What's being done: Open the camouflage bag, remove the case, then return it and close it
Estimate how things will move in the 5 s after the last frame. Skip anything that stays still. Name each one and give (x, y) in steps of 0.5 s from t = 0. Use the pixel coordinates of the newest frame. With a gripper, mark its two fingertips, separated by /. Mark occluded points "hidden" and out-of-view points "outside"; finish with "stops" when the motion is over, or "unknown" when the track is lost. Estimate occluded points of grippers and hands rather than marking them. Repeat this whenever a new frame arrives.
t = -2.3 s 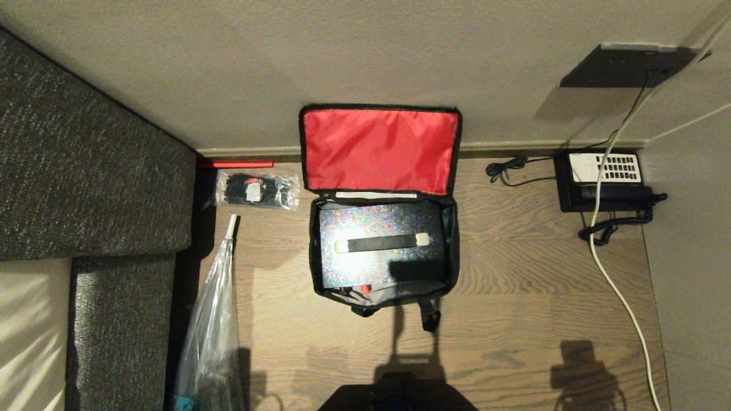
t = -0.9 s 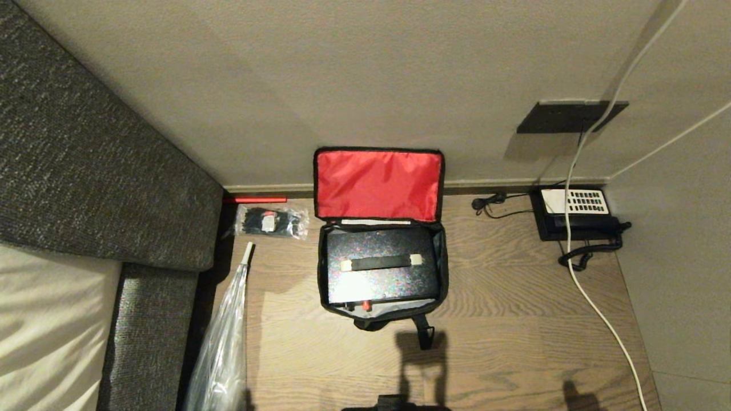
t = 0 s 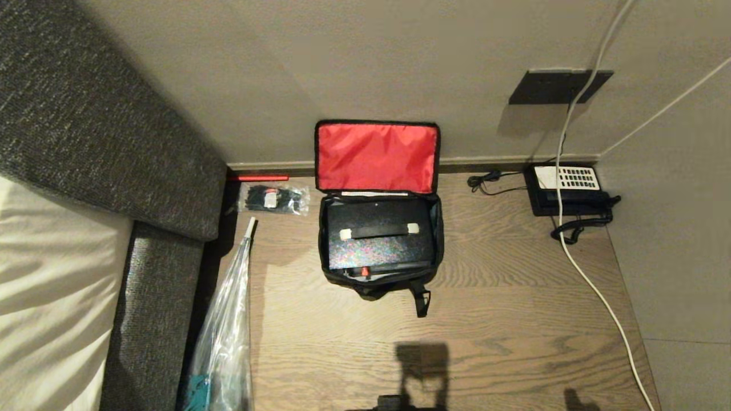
dark bag with red-lined lid: (379, 208) (379, 189) (379, 168) (380, 159) stops
black case with strap handle: (380, 234) (382, 221) (382, 208) (382, 203) stops
robot's right gripper: outside outside outside outside outside outside (680, 226)/(681, 225) (434, 219)/(440, 215) (410, 243)/(440, 218) (407, 212)/(446, 177) (400, 219)/(430, 175)

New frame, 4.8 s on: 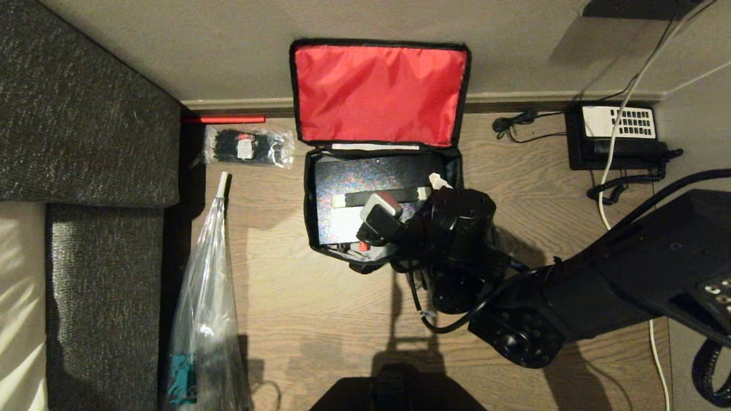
dark bag with red-lined lid: (380, 153) (380, 153) (380, 153) (379, 151) (376, 148) (373, 146) (373, 146) (376, 147) (380, 150) (397, 145) (400, 141)
black case with strap handle: (382, 200) (382, 200) (382, 200) (382, 198) (381, 195) (380, 193) (381, 193) (384, 194) (387, 198) (404, 193) (410, 188)
robot's right gripper: (401, 211)/(435, 169) (383, 226)/(407, 180) (382, 209)/(398, 163) (391, 190)/(411, 146) (388, 181)/(415, 145) (396, 193)/(424, 163) (401, 196)/(417, 178) (404, 195)/(407, 191) (406, 193)/(409, 189) (417, 166)/(421, 162) (434, 133)/(435, 132)

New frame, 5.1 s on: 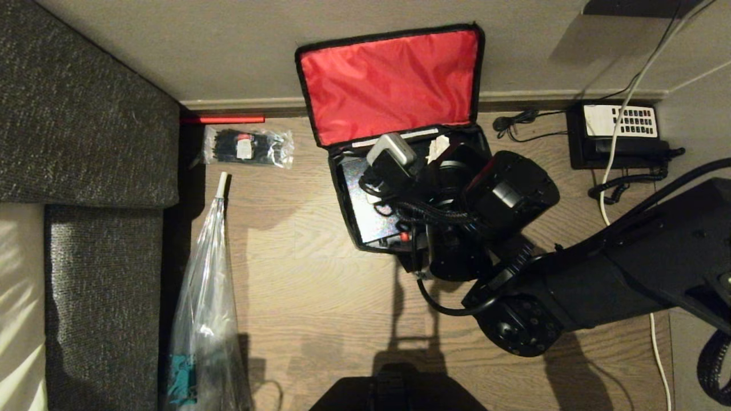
robot's right gripper: (440, 131)/(441, 130) (453, 177)/(454, 176) (472, 217)/(473, 216) (459, 236)/(460, 235) (445, 212)/(446, 210) (443, 229)/(460, 198) (440, 212)/(463, 170) (440, 201)/(462, 157) (426, 199)/(449, 156) (411, 203)/(427, 162) (408, 199)/(424, 160)

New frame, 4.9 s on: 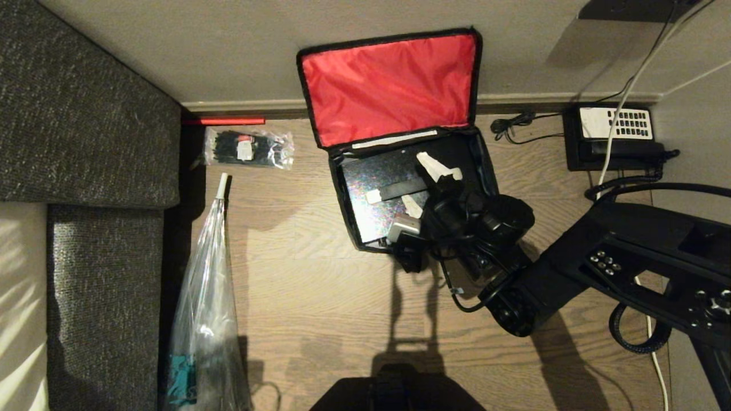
dark bag with red-lined lid: (399, 140) (398, 140) (404, 134) (413, 130) (421, 127) stops
black case with strap handle: (413, 188) (412, 187) (412, 181) (415, 175) (418, 169) (418, 168) (419, 169) (418, 171) (416, 173) (412, 169) (405, 154)
robot's right gripper: (408, 201)/(423, 162) (410, 192)/(426, 154) (420, 183)/(439, 148) (426, 185)/(444, 151) (417, 180)/(436, 150) (416, 183)/(434, 155) (421, 185)/(430, 170) (421, 177)/(424, 173) (417, 158)/(419, 153) (405, 142)/(409, 137) (407, 125)/(410, 122)

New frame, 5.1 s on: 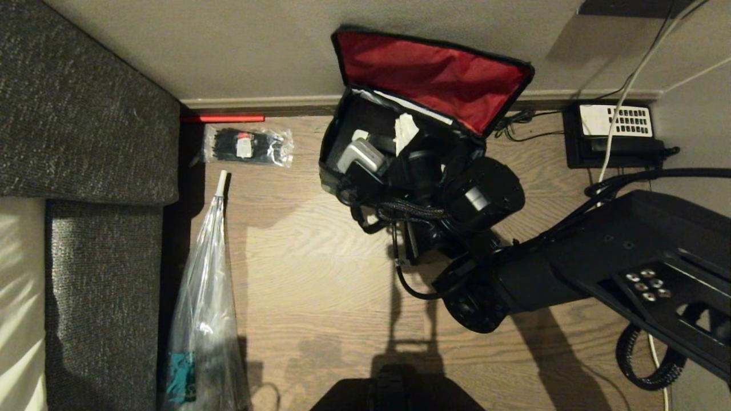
robot's right gripper: (409, 119)/(410, 118) (409, 122)/(410, 121) (459, 156)/(461, 155) (514, 211)/(515, 211) (540, 237)/(541, 237) (515, 234)/(516, 234) (478, 217)/(489, 220) (448, 203)/(478, 211) (435, 199)/(463, 214) (450, 218)/(451, 219) (463, 215)/(464, 215)

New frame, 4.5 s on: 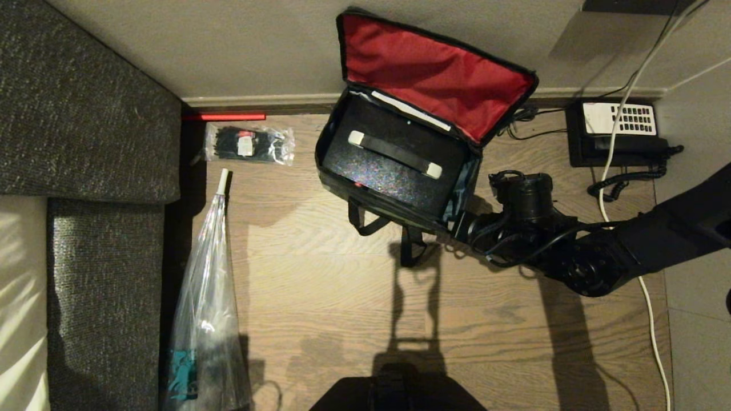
dark bag with red-lined lid: (419, 124) (423, 122) (425, 115) (425, 109) stops
black case with strap handle: (395, 158) (398, 156) (402, 152) (405, 147) (408, 144) stops
robot's right gripper: (451, 219)/(452, 220) (464, 214)/(465, 214) (473, 196)/(474, 196) (483, 173)/(483, 173) (489, 164)/(490, 164) (490, 178)/(491, 178) (479, 188)/(498, 188) (461, 200)/(488, 203) (437, 191)/(472, 211) (428, 180)/(463, 207) (429, 185)/(457, 206)

